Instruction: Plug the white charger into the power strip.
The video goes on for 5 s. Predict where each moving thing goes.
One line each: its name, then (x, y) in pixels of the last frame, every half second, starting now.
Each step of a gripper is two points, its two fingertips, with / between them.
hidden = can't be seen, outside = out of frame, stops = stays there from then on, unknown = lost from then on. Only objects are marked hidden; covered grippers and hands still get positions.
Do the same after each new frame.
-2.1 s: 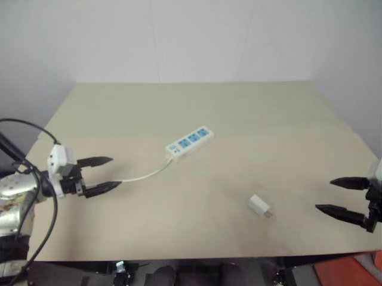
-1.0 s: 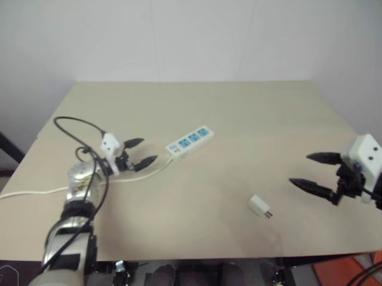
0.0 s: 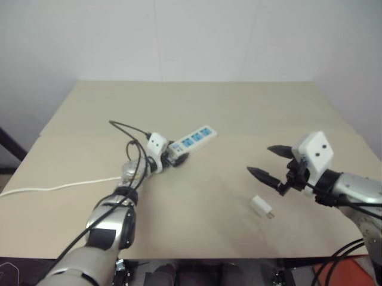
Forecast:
white power strip with blue sockets: (192, 142) (194, 144) (196, 153) (194, 184) (197, 193) (197, 194) (198, 195) (200, 195) (205, 192) (208, 189) (208, 189)
white charger: (260, 206) (260, 206) (260, 206) (260, 206) (260, 206) (260, 206) (260, 206) (260, 194) (235, 170) (199, 161) (198, 166)
left gripper: (177, 142)/(189, 154) (178, 145)/(191, 157) (179, 152)/(189, 165) (174, 173)/(176, 195) (178, 180)/(177, 203) (178, 181)/(178, 204) (178, 182)/(178, 205) (180, 181)/(180, 205) (185, 179)/(185, 203) (187, 177)/(189, 200) (187, 177)/(189, 200)
right gripper: (267, 148)/(247, 167) (263, 148)/(243, 167) (261, 152)/(242, 171) (270, 160)/(255, 182) (263, 184)/(249, 204) (255, 187)/(243, 207) (253, 189)/(241, 209) (253, 185)/(245, 193) (228, 161)/(222, 169) (194, 150)/(188, 159) (192, 156)/(188, 164)

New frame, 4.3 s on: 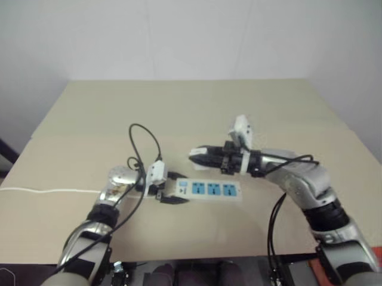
white charger: (200, 160) (199, 164) (197, 169) (197, 173) (199, 175) (201, 177) stops
right gripper: (194, 148)/(189, 157) (193, 153)/(188, 162) (192, 159)/(187, 168) (192, 163)/(187, 172) (194, 166)/(190, 176) (196, 168)/(192, 178) (194, 171)/(190, 182) (194, 169)/(190, 182) (200, 166)/(196, 185) (207, 161)/(201, 181) (203, 162)/(197, 180)

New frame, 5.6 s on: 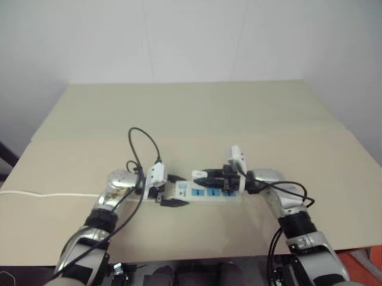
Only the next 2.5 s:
right gripper: (198, 172)/(193, 181) (198, 173)/(194, 185) (196, 175)/(192, 186) (195, 175)/(190, 187) (195, 172)/(190, 191) (197, 170)/(193, 193)

